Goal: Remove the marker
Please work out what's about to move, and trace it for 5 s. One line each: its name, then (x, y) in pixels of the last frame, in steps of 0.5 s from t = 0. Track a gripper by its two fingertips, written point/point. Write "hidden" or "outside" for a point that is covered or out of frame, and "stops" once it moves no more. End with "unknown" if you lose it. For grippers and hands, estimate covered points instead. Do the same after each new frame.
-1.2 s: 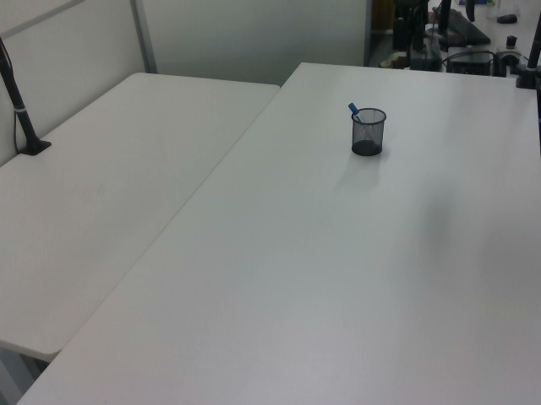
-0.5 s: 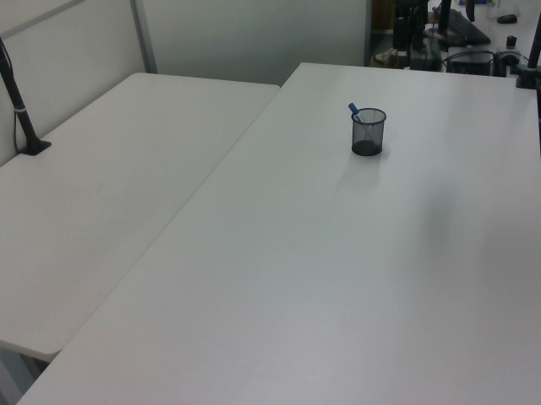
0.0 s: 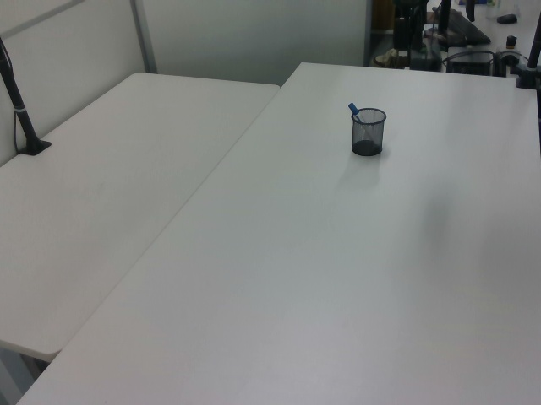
blue and white marker: (363, 126) (363, 126) (363, 126) (363, 126) (363, 126) (363, 126) (363, 126) (363, 124) (363, 116) (365, 101) (373, 84)
gripper: (416, 50)/(405, 66) (406, 46)/(395, 62) (381, 54)/(367, 68) (364, 73)/(350, 87) (365, 83)/(355, 97) (355, 94)/(347, 107) (350, 105)/(345, 114) (347, 103)/(345, 107) (346, 98)/(344, 101) (348, 83)/(346, 86) (356, 58)/(354, 61)

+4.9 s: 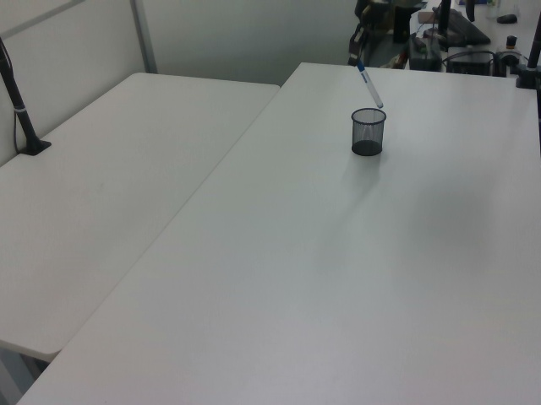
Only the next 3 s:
blue and white marker: (370, 84) (386, 88) (398, 138) (407, 178) (411, 194) stops
gripper: (354, 61)/(352, 64) (366, 64)/(365, 67) (371, 120)/(371, 123) (377, 171)/(376, 174) (381, 192)/(379, 197) (376, 182)/(370, 199) (363, 117)/(351, 136)

